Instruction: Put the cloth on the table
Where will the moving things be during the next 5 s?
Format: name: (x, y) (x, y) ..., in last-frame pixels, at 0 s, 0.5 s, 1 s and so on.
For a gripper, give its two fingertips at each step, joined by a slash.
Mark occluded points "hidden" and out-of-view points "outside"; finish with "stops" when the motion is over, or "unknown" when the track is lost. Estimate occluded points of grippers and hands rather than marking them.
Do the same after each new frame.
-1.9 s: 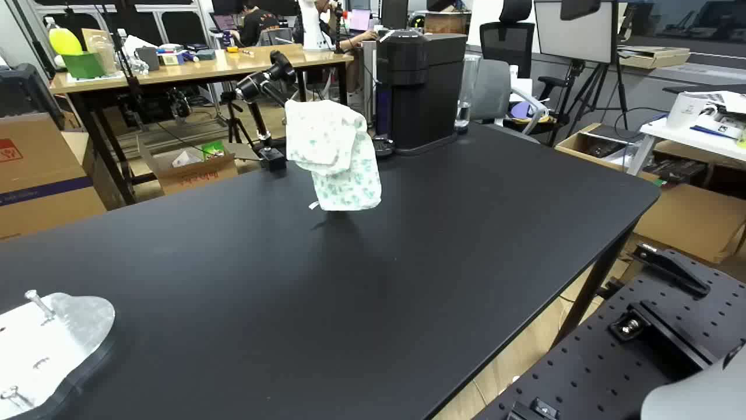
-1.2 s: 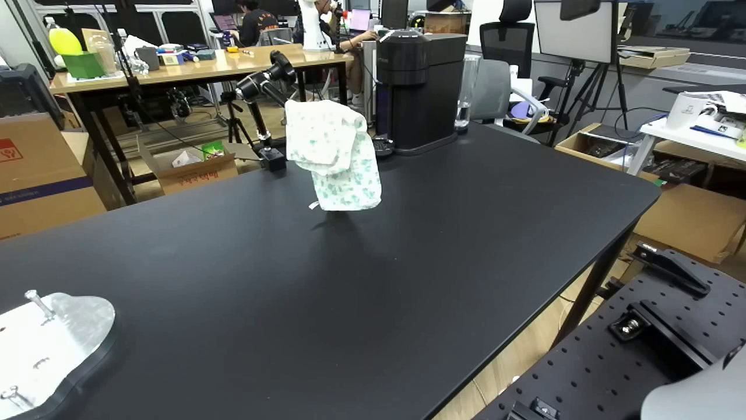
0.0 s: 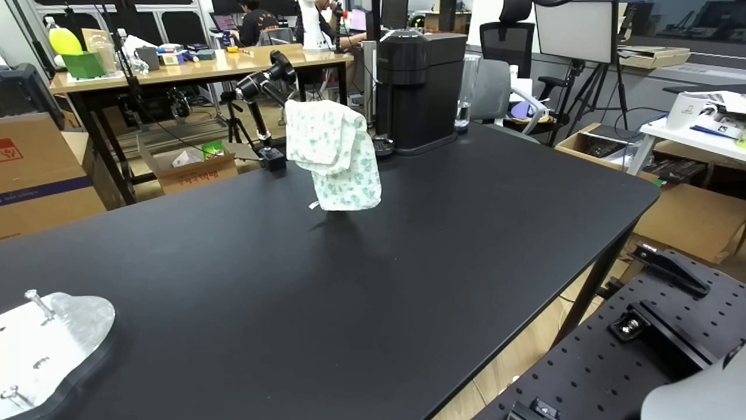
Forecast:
black robot gripper: (375, 28)/(446, 26) (360, 40)/(423, 35) (367, 65)/(416, 58) (349, 89)/(384, 78) (324, 98)/(352, 81) (321, 111)/(342, 97) (320, 114)/(328, 104) (319, 111)/(325, 104) (308, 77)/(316, 71) (305, 69)/(319, 58) (299, 90)/(327, 73)

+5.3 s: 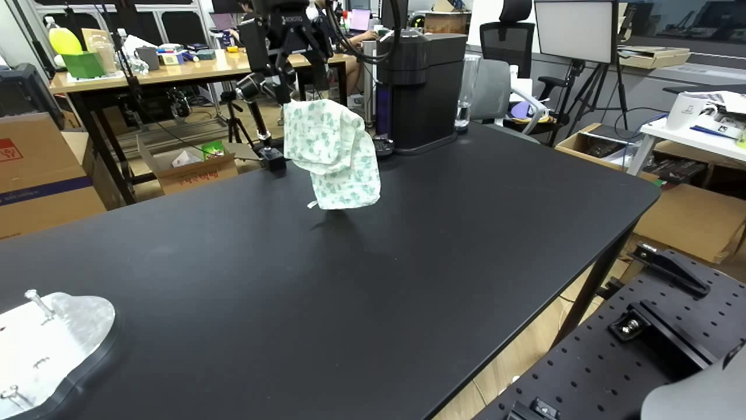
white cloth with green print: (332, 153) (332, 152) (332, 152) (332, 150) (328, 140) (323, 127) (327, 125) (364, 163) (392, 184) (382, 228) (379, 236)
black robot gripper: (284, 103)/(323, 89) (295, 105)/(322, 93) (306, 107)/(320, 98) (316, 106)/(320, 100) (313, 96)/(317, 90) (307, 86)/(312, 80) (313, 84)/(318, 79) (356, 112)/(361, 106) (382, 130)/(386, 123) (384, 132)/(393, 126) (370, 129)/(413, 120)

